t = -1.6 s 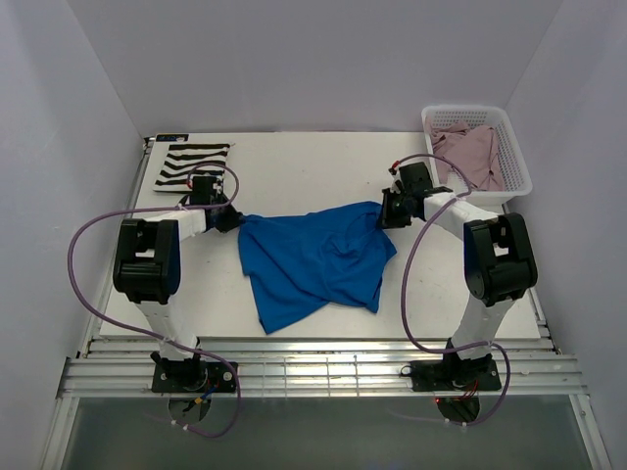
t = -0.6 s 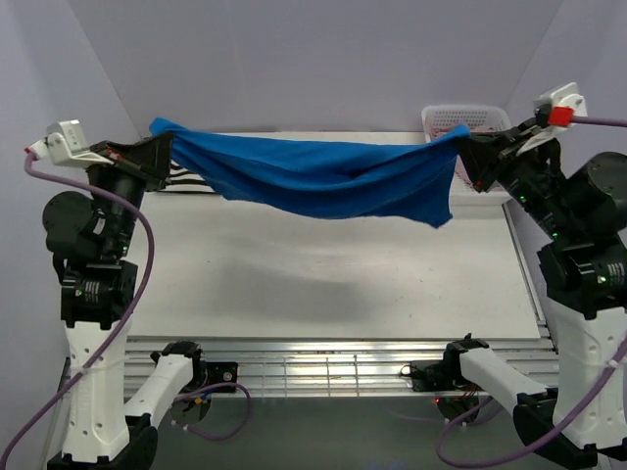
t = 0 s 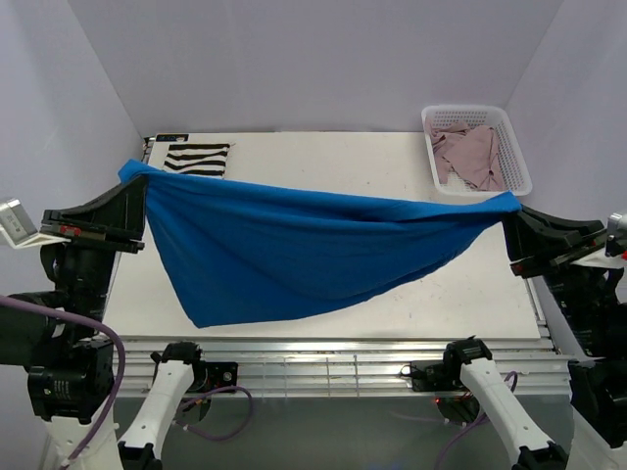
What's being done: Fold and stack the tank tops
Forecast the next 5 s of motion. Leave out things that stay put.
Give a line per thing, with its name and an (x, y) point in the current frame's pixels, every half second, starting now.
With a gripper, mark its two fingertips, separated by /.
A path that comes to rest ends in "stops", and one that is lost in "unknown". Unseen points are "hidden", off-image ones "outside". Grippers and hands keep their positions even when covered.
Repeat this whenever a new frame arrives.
blue tank top: (299, 246) (315, 235) (326, 227) (326, 227) (326, 227) (326, 227) (326, 227) (326, 225) (321, 200) (317, 174) (314, 167)
robot's left gripper: (141, 170)/(141, 170) (224, 190)/(224, 190) (233, 178)/(253, 163) (235, 220)/(257, 204) (240, 286)/(261, 268) (256, 280)/(267, 271) (257, 288)/(258, 287) (258, 284)/(258, 284) (242, 200)/(242, 200) (209, 148)/(209, 148) (188, 93)/(188, 93)
robot's right gripper: (502, 195)/(503, 194) (424, 190)/(425, 190) (392, 158)/(412, 157) (397, 203)/(424, 203) (405, 235)/(431, 243) (415, 238)/(442, 249) (417, 239)/(445, 250) (421, 239)/(425, 240) (445, 186)/(445, 186) (468, 158)/(469, 158) (456, 88)/(457, 88)

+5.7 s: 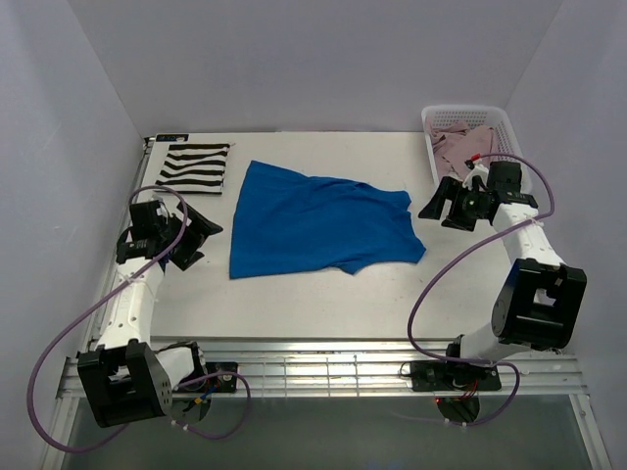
blue tank top: (316, 223) (316, 223) (317, 227) (320, 238) (322, 250) stops
robot's left gripper: (203, 252)/(221, 228) (204, 232)/(222, 209) (242, 250)/(260, 231) (243, 274)/(261, 254) (234, 259)/(255, 238) (240, 193)/(262, 178) (253, 186)/(265, 180) (260, 190)/(260, 190) stops
robot's right gripper: (420, 214)/(442, 223) (375, 222)/(401, 221) (331, 267)/(355, 261) (336, 297)/(359, 290) (346, 258)/(371, 253) (354, 195)/(380, 195) (347, 197)/(372, 200) (352, 203)/(377, 207) (355, 199)/(380, 203) (348, 202)/(373, 209) (346, 195)/(368, 204)

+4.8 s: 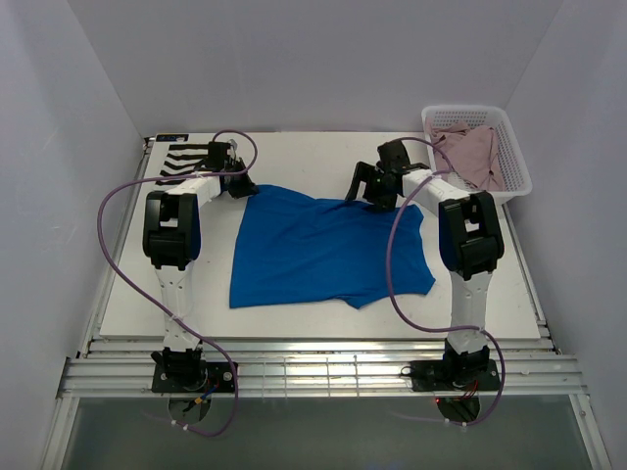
blue tank top: (322, 250) (324, 248) (326, 246) (326, 241) (325, 234) (324, 231) (324, 231) (324, 231) (324, 231) (324, 231) (333, 244)
robot's left gripper: (257, 191)/(257, 191) (256, 191)/(256, 191) (251, 191)/(251, 191) (242, 184)/(242, 184) (237, 180)/(254, 167) (244, 191)/(264, 176) (236, 280)/(258, 260) (237, 302)/(253, 285) (251, 292)/(251, 292) (251, 293)/(251, 293) (247, 299)/(247, 299)
robot's right gripper: (347, 200)/(372, 209) (356, 196)/(359, 197) (364, 190)/(364, 190) (360, 174)/(360, 174) (355, 158)/(371, 162) (361, 194)/(387, 196) (360, 269)/(385, 267) (353, 282)/(376, 282) (362, 279)/(370, 279) (368, 278)/(368, 278) (382, 308)/(383, 308)

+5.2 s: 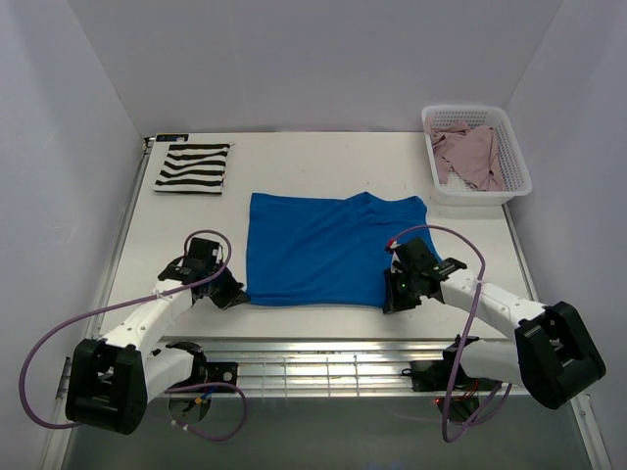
blue tank top: (337, 251) (339, 243) (341, 238) (341, 237) (341, 237) (341, 237) (341, 237) (341, 237) (341, 237) (341, 240) (342, 245)
robot's left gripper: (249, 298)/(249, 298) (254, 271)/(254, 271) (258, 246)/(258, 246) (243, 245)/(261, 229) (240, 229)/(263, 211) (242, 196)/(265, 182) (246, 195)/(264, 186) (261, 196)/(261, 196) (260, 199)/(260, 199) (256, 201)/(256, 201) (255, 213)/(255, 213)
robot's right gripper: (385, 310)/(385, 310) (387, 276)/(387, 276) (385, 259)/(385, 259) (379, 245)/(383, 245) (372, 233)/(401, 230) (349, 181)/(375, 179) (347, 184)/(372, 184) (349, 189)/(372, 191) (359, 192)/(359, 192) (366, 199)/(366, 199) (371, 231)/(371, 231)

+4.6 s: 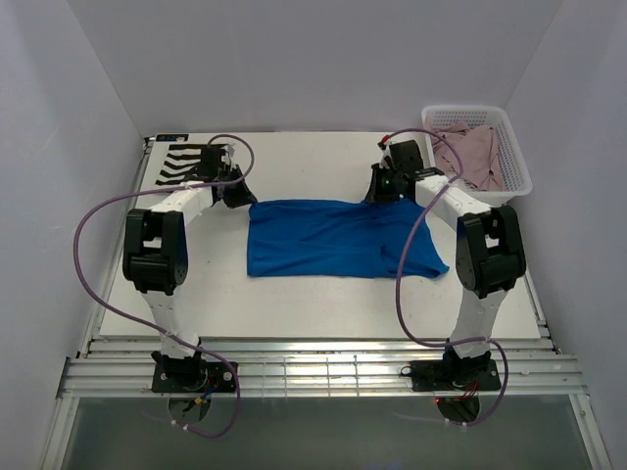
blue tank top: (341, 240) (342, 246) (342, 248) (342, 248) (336, 252) (321, 245) (307, 236) (307, 236) (307, 236) (307, 236) (309, 228)
robot's left gripper: (256, 200)/(256, 200) (255, 216)/(255, 216) (239, 236)/(260, 225) (258, 208)/(282, 196) (264, 247)/(286, 233) (261, 309)/(281, 288) (267, 284)/(290, 266) (238, 298)/(265, 279) (244, 302)/(260, 290) (260, 296)/(261, 294) (263, 281)/(265, 280)
robot's right gripper: (367, 200)/(367, 200) (371, 233)/(371, 233) (370, 247)/(379, 248) (363, 217)/(387, 218) (359, 223)/(382, 227) (296, 189)/(314, 187) (297, 164)/(314, 156) (308, 305)/(322, 281) (301, 328)/(314, 298) (308, 316)/(310, 313) (310, 305)/(310, 305)

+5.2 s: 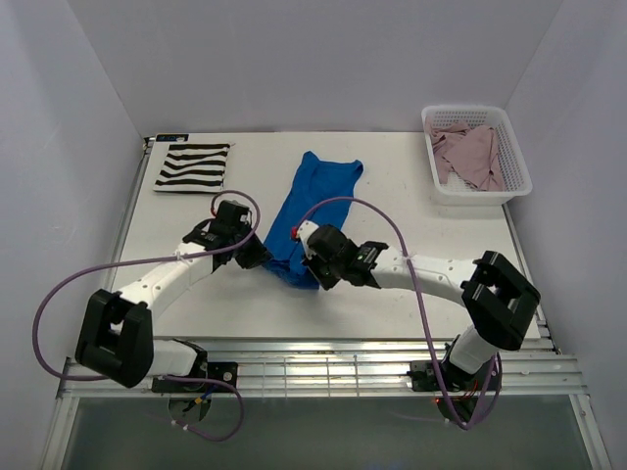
blue tank top: (312, 221) (313, 210) (313, 206) (313, 206) (313, 206) (314, 206) (314, 206) (313, 209) (311, 222) stops
robot's left gripper: (270, 258)/(272, 257) (286, 214)/(288, 213) (292, 201)/(294, 200) (280, 202)/(302, 189) (260, 221)/(284, 207) (259, 242)/(279, 230) (273, 235)/(276, 233) (273, 240)/(273, 240) (266, 234)/(266, 234) (272, 203)/(272, 203) (282, 188)/(282, 188)
robot's right gripper: (317, 278)/(317, 277) (332, 234)/(333, 233) (336, 219)/(336, 219) (331, 212)/(346, 204) (325, 242)/(347, 229) (320, 260)/(342, 252) (319, 258)/(333, 254) (328, 258)/(328, 258) (334, 255)/(334, 255) (338, 235)/(338, 235) (343, 209)/(344, 209)

